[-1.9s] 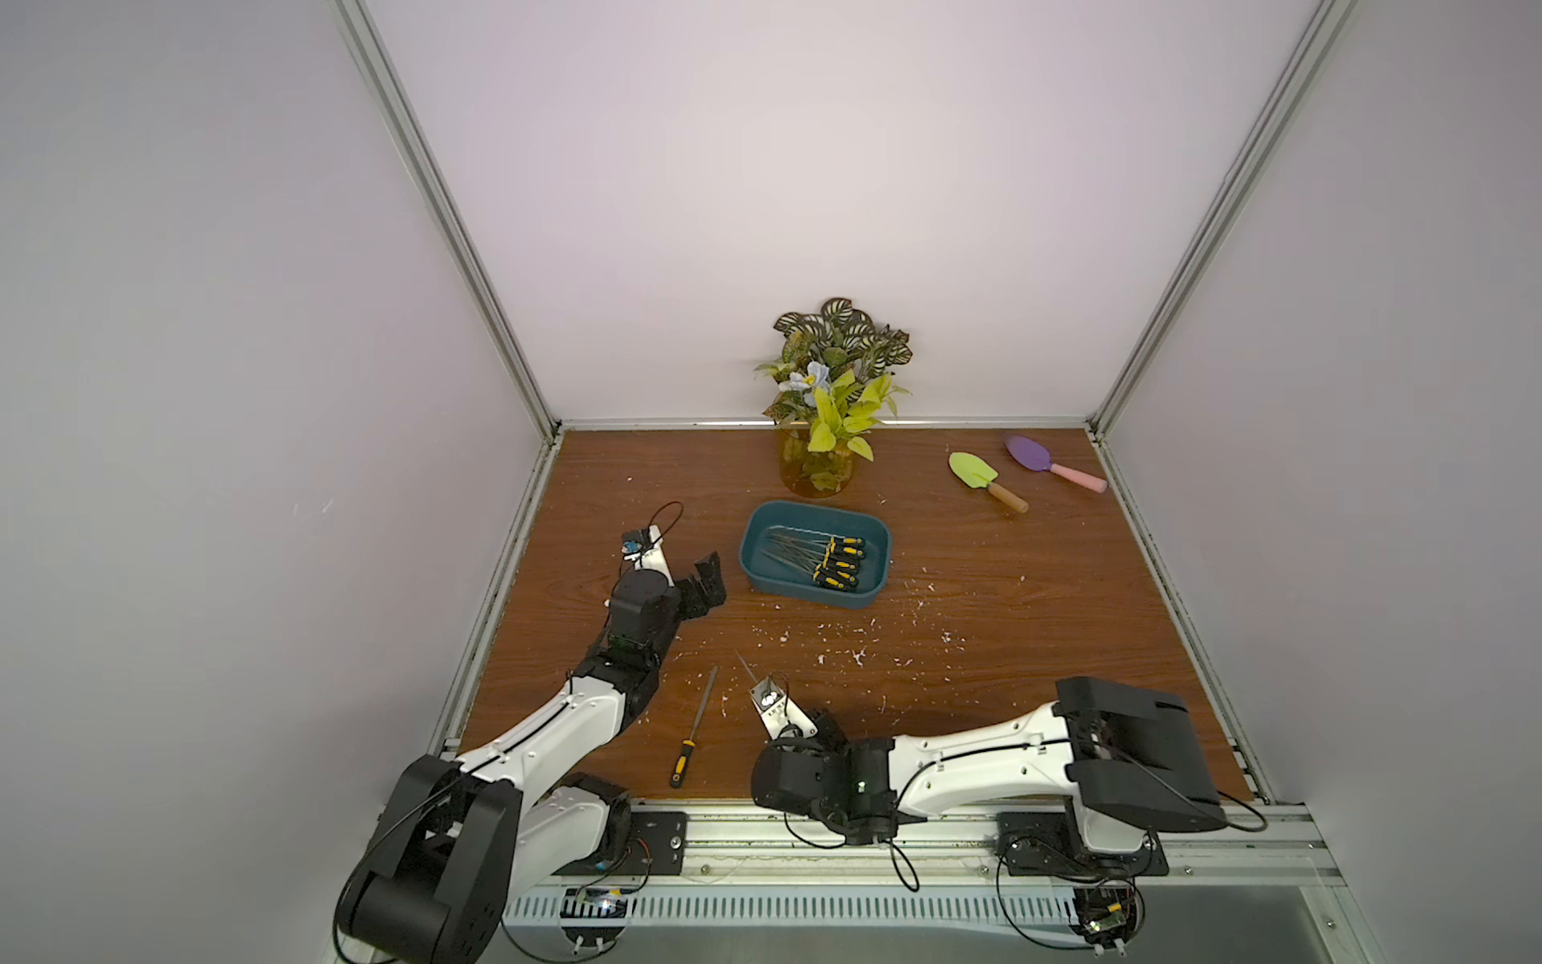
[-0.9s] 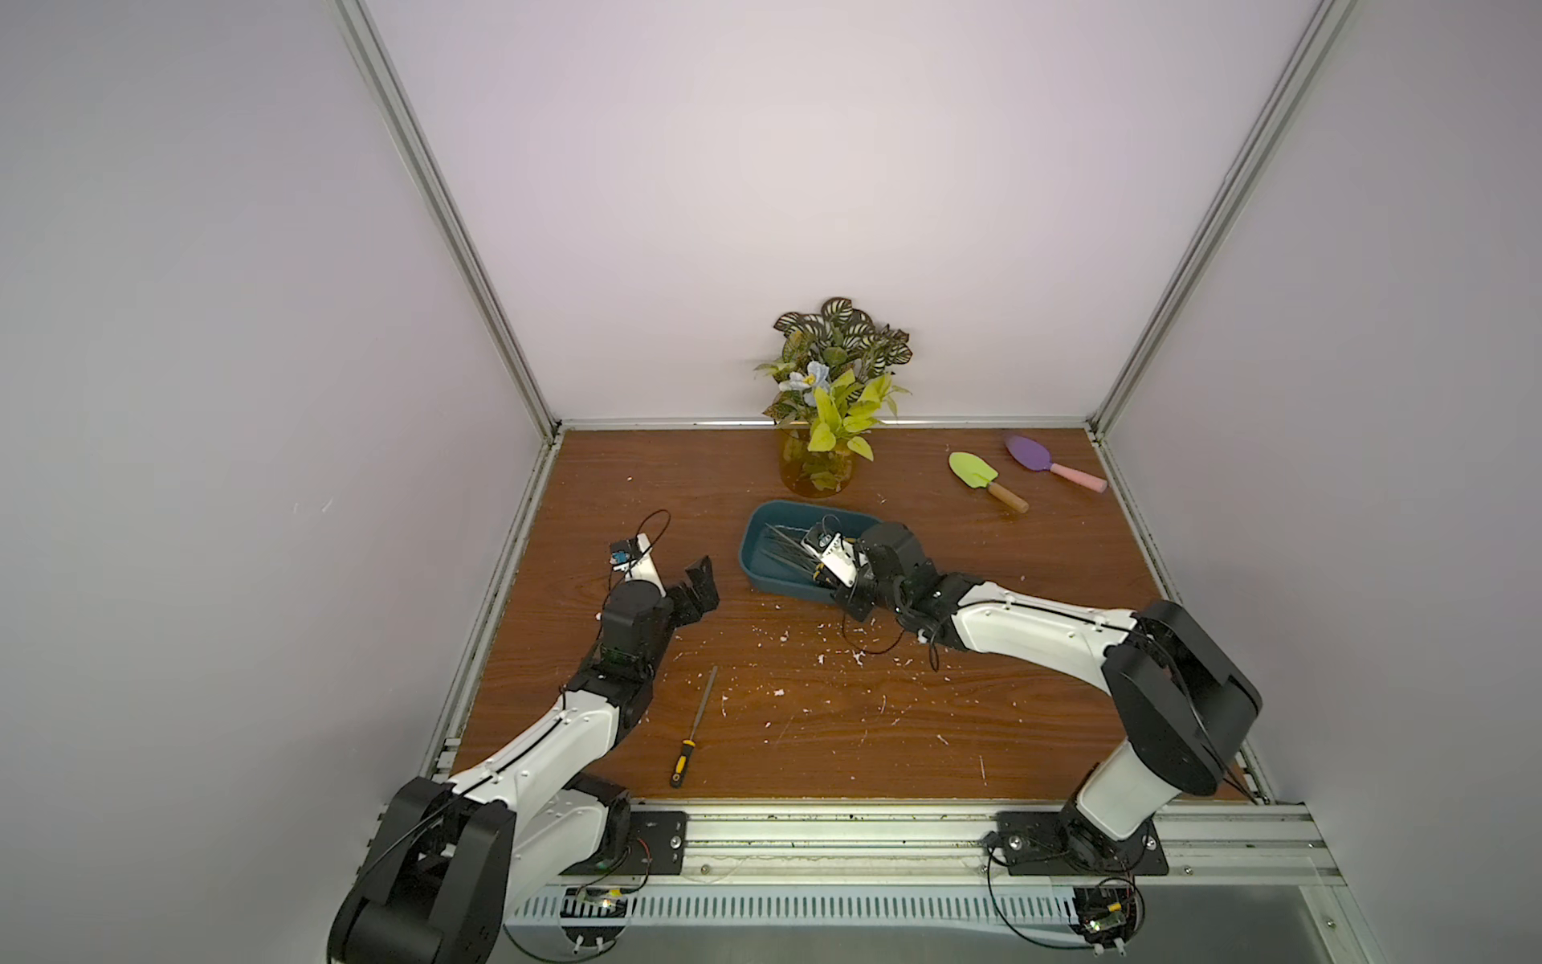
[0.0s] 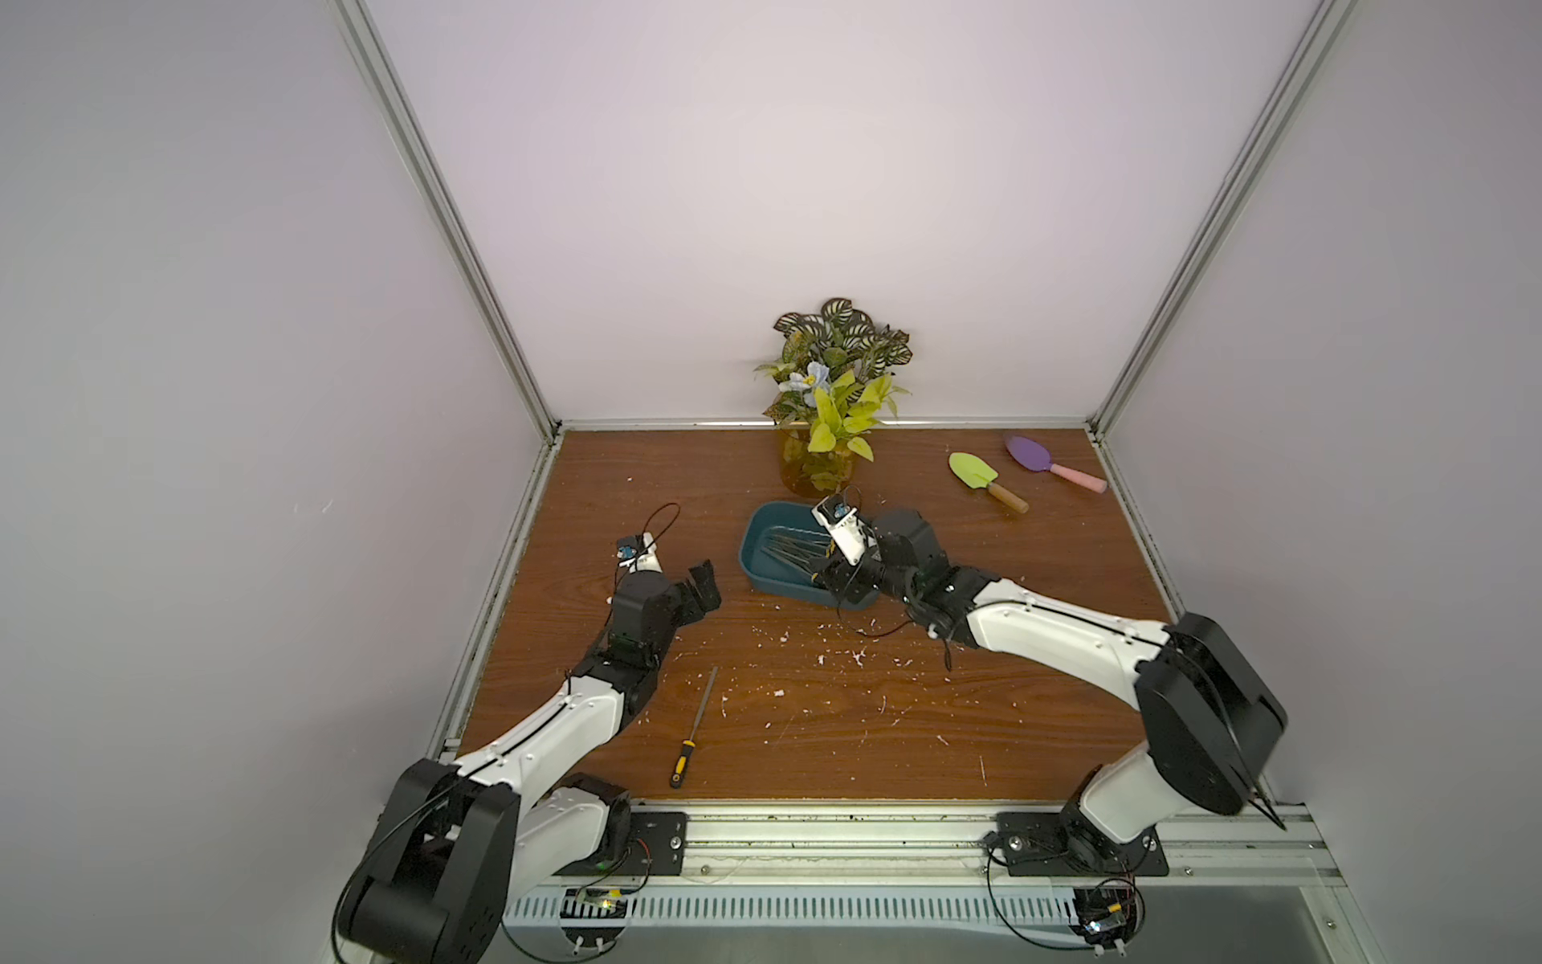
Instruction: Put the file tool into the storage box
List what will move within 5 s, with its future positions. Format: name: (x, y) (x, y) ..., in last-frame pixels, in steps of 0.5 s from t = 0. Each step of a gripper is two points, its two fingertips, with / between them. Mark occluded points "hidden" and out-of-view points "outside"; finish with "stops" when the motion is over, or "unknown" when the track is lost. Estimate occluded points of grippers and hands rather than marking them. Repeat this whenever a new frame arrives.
left gripper: (639, 552)/(708, 562) (651, 622)/(722, 630) (663, 677)/(733, 684) (680, 672)/(745, 679) (720, 658)/(783, 653) (617, 595)/(679, 600) stops
right gripper: (814, 574)/(846, 530) (816, 626)/(866, 586) (818, 666)/(883, 630) (822, 660)/(890, 627) (824, 660)/(891, 627) (749, 754)/(800, 713) (720, 759)/(769, 728) (708, 723)/(743, 696) (691, 744)/(717, 727) stops

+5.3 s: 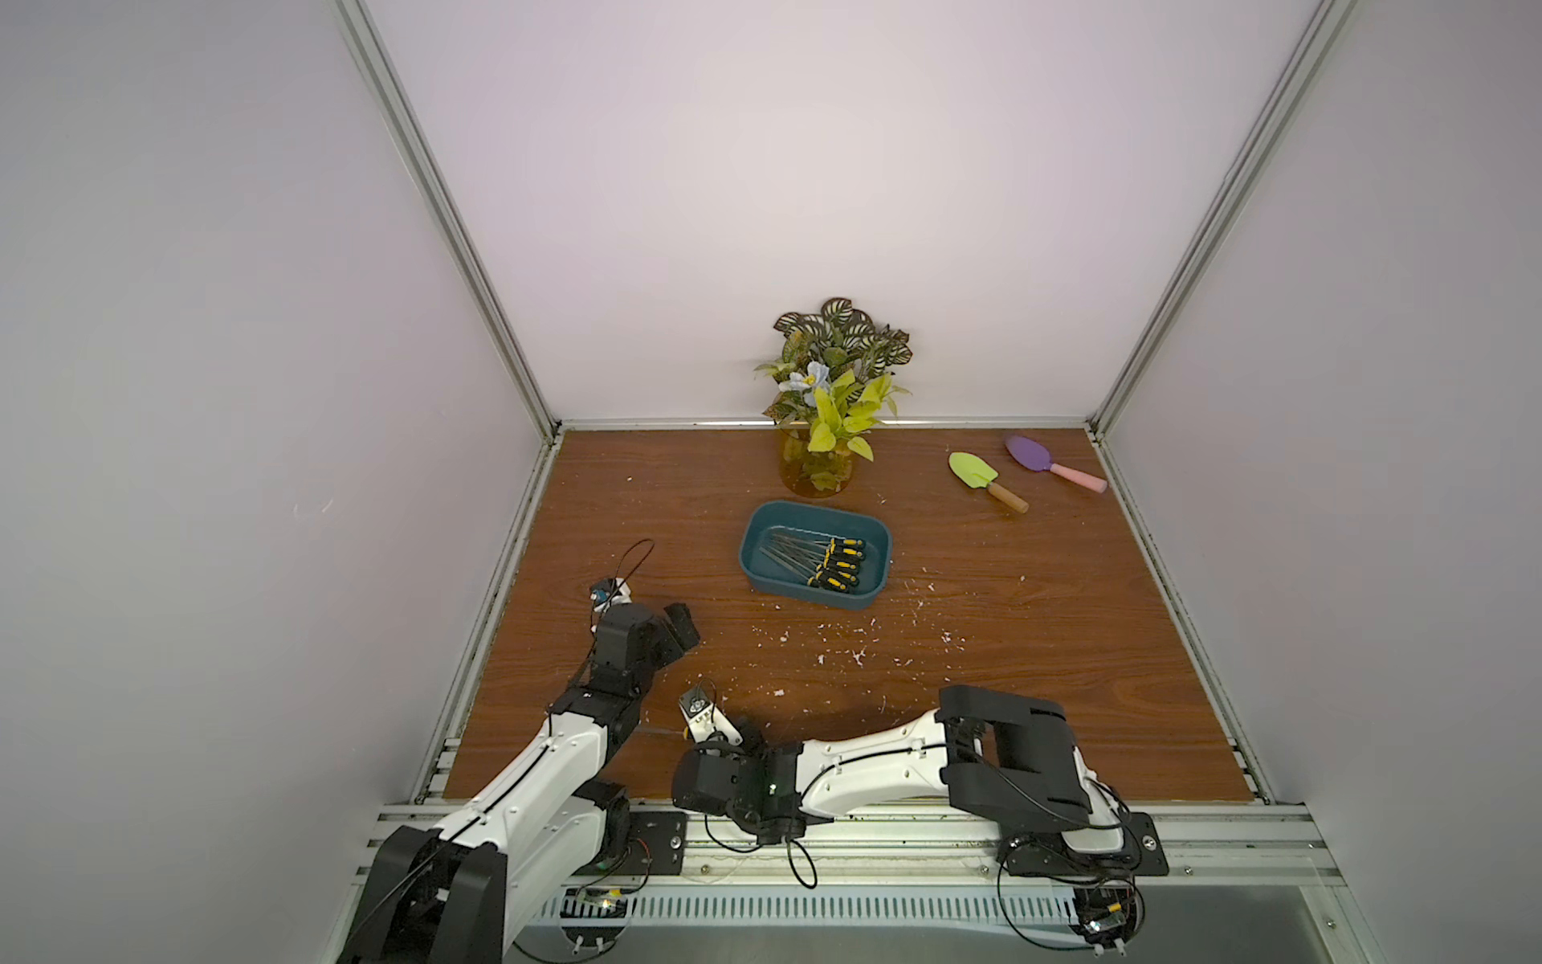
file with yellow-black handle: (694, 735) (675, 733) (672, 733) (674, 730) (699, 719) (735, 648) (800, 551) (817, 553) stops
left gripper: (619, 595)/(684, 602) (619, 595)/(684, 602) (617, 588)/(682, 595) (619, 590)/(682, 598) (615, 578)/(681, 584) (605, 551)/(675, 552) (623, 561)/(690, 567) (619, 563)/(688, 568) (604, 570)/(678, 567) (575, 589)/(656, 571) (578, 582)/(656, 568)
right gripper: (699, 742)/(728, 725) (716, 750)/(757, 718) (711, 759)/(728, 711) (697, 755)/(714, 715) (716, 735)/(723, 723) (765, 674)/(773, 662) (827, 582)/(837, 570) (852, 573)/(877, 550) (898, 565)/(960, 533) (994, 562)/(1075, 570) (1007, 560)/(1085, 571)

